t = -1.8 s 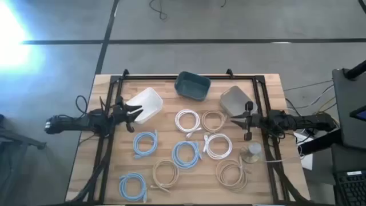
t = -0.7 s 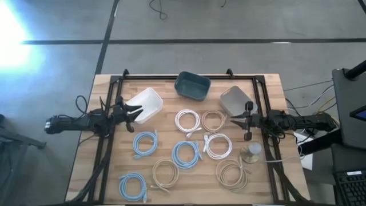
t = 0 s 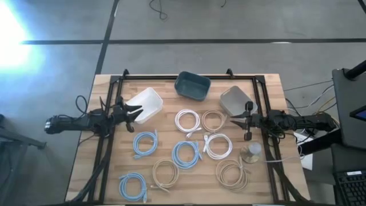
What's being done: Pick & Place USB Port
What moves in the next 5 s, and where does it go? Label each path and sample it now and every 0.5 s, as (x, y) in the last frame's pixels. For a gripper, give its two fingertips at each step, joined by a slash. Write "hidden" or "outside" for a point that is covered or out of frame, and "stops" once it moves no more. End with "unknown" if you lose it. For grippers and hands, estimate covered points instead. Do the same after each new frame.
robot's left gripper: (141, 107)/(142, 110) (141, 107)/(142, 110) (141, 107)/(142, 110) (141, 107)/(142, 110) (141, 107)/(142, 110) (141, 106)/(142, 110) (141, 106)/(142, 110) (143, 108)/(145, 116) (150, 120)/(151, 127) (150, 127)/(151, 134) (149, 130)/(150, 136)
robot's right gripper: (230, 121)/(230, 118) (230, 121)/(230, 118) (230, 121)/(230, 118) (230, 120)/(231, 118) (231, 120)/(231, 118) (235, 115)/(235, 112) (235, 111)/(236, 107) (236, 110)/(237, 105) (228, 112)/(229, 105) (214, 112)/(216, 105) (202, 112)/(205, 106)

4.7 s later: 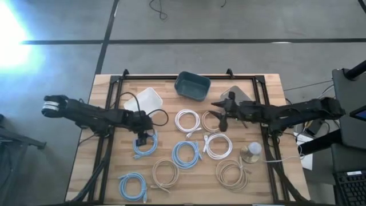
blue coiled cable: (145, 144) (147, 134) (149, 124) (152, 114) (145, 98) (141, 97) stops
robot's left gripper: (150, 129)/(150, 135) (149, 131)/(149, 136) (155, 131)/(155, 132) (150, 103)/(151, 104) (141, 86)/(142, 87) (135, 88)/(136, 89) (136, 90)/(137, 92) (137, 88)/(138, 92) (136, 88)/(138, 92) (136, 87)/(138, 91) (139, 91)/(141, 95)
robot's right gripper: (208, 111)/(210, 105) (197, 110)/(200, 105) (194, 115)/(195, 109) stops

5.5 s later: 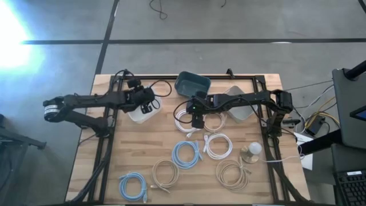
blue coiled cable: (133, 187) (133, 187) (133, 187) (133, 187) (133, 187) (135, 187) (139, 172) (143, 143) (145, 109) (145, 101) (142, 101)
robot's left gripper: (145, 88)/(147, 93) (155, 111)/(156, 116) (154, 139)/(154, 144) (143, 164)/(143, 169) (139, 173)/(138, 179) (138, 174)/(138, 180) (142, 168)/(142, 169) (142, 130)/(142, 131) (139, 94)/(141, 95) (134, 93)/(136, 93) (132, 97)/(133, 98)
robot's right gripper: (192, 114)/(192, 108) (191, 120)/(191, 114) (186, 132)/(186, 126) (186, 145)/(186, 139) stops

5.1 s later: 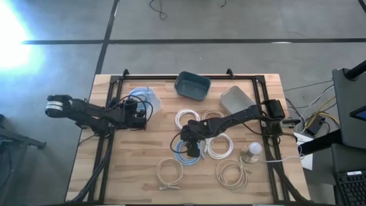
robot's left gripper: (131, 98)/(132, 98) (130, 96)/(134, 98) (133, 94)/(138, 96) (133, 99)/(137, 102) (139, 95)/(143, 98) (163, 120)/(165, 125) (169, 134)/(171, 137) (175, 139)/(177, 142) stops
robot's right gripper: (185, 146)/(185, 140) (185, 146)/(185, 140) (185, 146)/(185, 140) (186, 148)/(186, 142) (186, 148)/(186, 142) (188, 149)/(188, 143) (187, 147)/(188, 140) (193, 144)/(194, 138) (196, 140)/(198, 134) (199, 142)/(200, 136) (198, 140)/(198, 139)

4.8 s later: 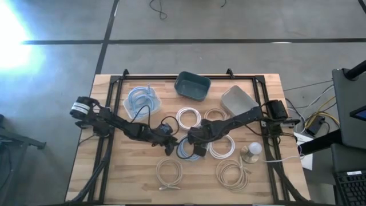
blue coiled cable: (191, 148) (188, 146) (181, 142) (180, 141) (177, 137) (169, 122) (154, 106) (146, 101) stops
white coiled cable: (221, 146) (228, 142) stops
robot's left gripper: (178, 140)/(179, 144) (172, 137)/(173, 141) (172, 134)/(173, 138) (172, 134)/(172, 134) (171, 131)/(171, 131) (164, 120)/(164, 120) (146, 101)/(146, 101) (135, 99)/(135, 99) stops
robot's right gripper: (197, 141)/(198, 137) (192, 137)/(192, 137) (184, 131)/(184, 131) (184, 132)/(184, 131) (184, 134)/(185, 132) (184, 139)/(186, 134) stops

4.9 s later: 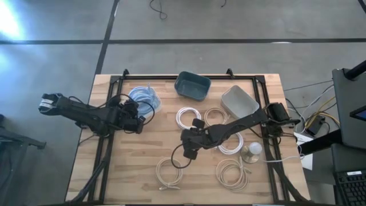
white coiled cable: (189, 119) (189, 119) (189, 119) (189, 119) (189, 119) (189, 119) (189, 119) (191, 107) (193, 85) (195, 81) (196, 83)
robot's left gripper: (135, 103)/(136, 104) (131, 96)/(136, 100) (141, 99)/(147, 105) (161, 121)/(163, 128) (163, 129)/(163, 135) stops
robot's right gripper: (185, 140)/(187, 135) (185, 140)/(187, 135) (183, 139)/(185, 132) (182, 134)/(184, 127) (183, 128)/(185, 122) (183, 131)/(185, 125) (184, 129)/(185, 127) (184, 122)/(185, 121) (182, 91)/(183, 90) (186, 86)/(187, 85) (186, 86)/(188, 84)

